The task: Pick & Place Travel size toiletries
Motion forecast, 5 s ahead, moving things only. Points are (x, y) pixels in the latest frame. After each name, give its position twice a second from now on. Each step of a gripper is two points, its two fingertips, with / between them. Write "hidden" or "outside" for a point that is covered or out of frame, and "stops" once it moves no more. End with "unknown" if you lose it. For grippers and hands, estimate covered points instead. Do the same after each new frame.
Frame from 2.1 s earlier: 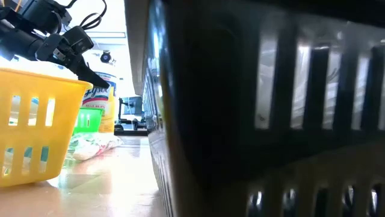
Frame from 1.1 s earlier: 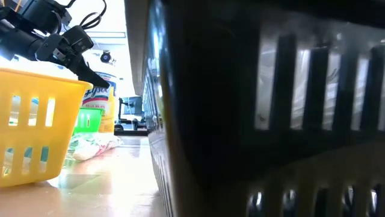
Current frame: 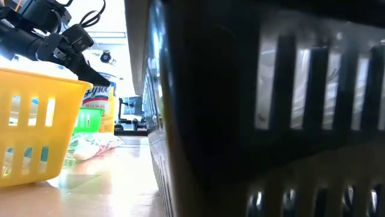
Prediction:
robot's right gripper: (249, 32)/(249, 39) (191, 68)/(194, 75) (173, 92)/(178, 100) (188, 113)/(194, 117) (181, 123)/(188, 128) (177, 120)/(188, 128) (182, 76)/(189, 84) outside outside (288, 25)/(288, 25) (285, 40)/(285, 40)

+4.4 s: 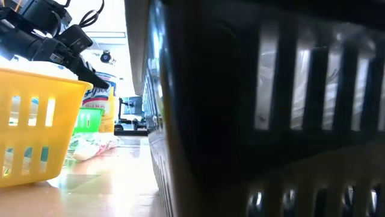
clear plastic toiletry bag: (92, 146) (92, 146) (92, 146) (92, 146) (92, 146) (105, 144) (120, 142) (136, 139) hidden hidden hidden
robot's left gripper: (109, 86)/(109, 86) (112, 79)/(112, 79) (149, 64)/(149, 64) (141, 94)/(127, 93) (120, 126)/(95, 126) (104, 153)/(78, 152) (113, 157)/(96, 157) (130, 148)/(124, 148) (164, 69)/(161, 68) outside outside
robot's right gripper: (291, 19)/(291, 19) (286, 37)/(286, 37) (283, 28)/(283, 28) (284, 34)/(284, 34) stops

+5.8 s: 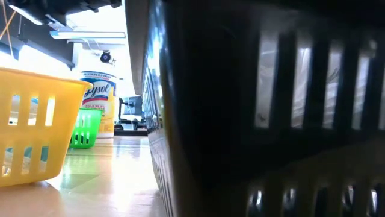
robot's left gripper: outside outside outside outside outside outside outside outside (211, 14)/(209, 16) (210, 19)/(208, 19) (204, 25)/(204, 25)
robot's right gripper: (239, 9)/(233, 19) outside/(203, 5) outside/(202, 0) outside outside (206, 32)/(206, 32) (218, 49)/(218, 49) (223, 56)/(223, 57) (223, 55)/(223, 56) (221, 53)/(220, 53) (219, 50)/(218, 51)

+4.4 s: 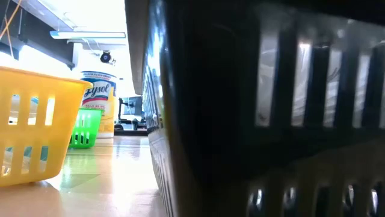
clear plastic toiletry bag: hidden hidden hidden hidden hidden hidden (14, 57) (17, 101) (25, 111) stops
yellow plastic basket: (36, 125) (36, 125) (36, 125) (36, 125) (36, 125) (36, 125) (36, 126) (39, 126) (46, 127) stops
robot's left gripper: (211, 18)/(209, 19) (205, 23)/(205, 23) (192, 28)/(192, 28) outside outside outside outside outside outside outside outside
robot's right gripper: (222, 53)/(221, 54) (219, 50)/(219, 51) (218, 33)/(216, 36) (243, 1)/(238, 8) (273, 2)/(271, 4) (300, 3)/(299, 3) (310, 3)/(310, 3) stops

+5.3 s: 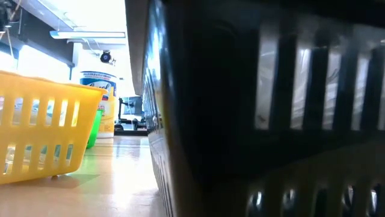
robot's left gripper: outside (136, 0)/(136, 0) (122, 34)/(122, 34) (115, 66)/(115, 66) (107, 82)/(107, 82) stops
robot's right gripper: (307, 9)/(307, 9) (302, 2)/(302, 2) (317, 13)/(317, 13) (301, 42)/(301, 42) (298, 52)/(297, 52) (281, 49)/(281, 49) (244, 82)/(240, 83) (230, 99)/(206, 95) (249, 133)/(212, 125) (246, 151)/(207, 143) (243, 172)/(212, 164)

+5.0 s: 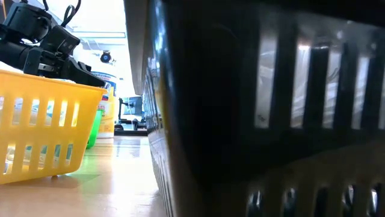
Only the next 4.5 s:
robot's right gripper: (243, 172)/(212, 164) (233, 170)/(212, 163) (209, 132)/(195, 125) (230, 83)/(218, 78) (206, 76)/(198, 69) (189, 99)/(182, 91) (184, 115)/(176, 108) (185, 119)/(177, 111) (188, 120)/(178, 110) (186, 29)/(185, 21)

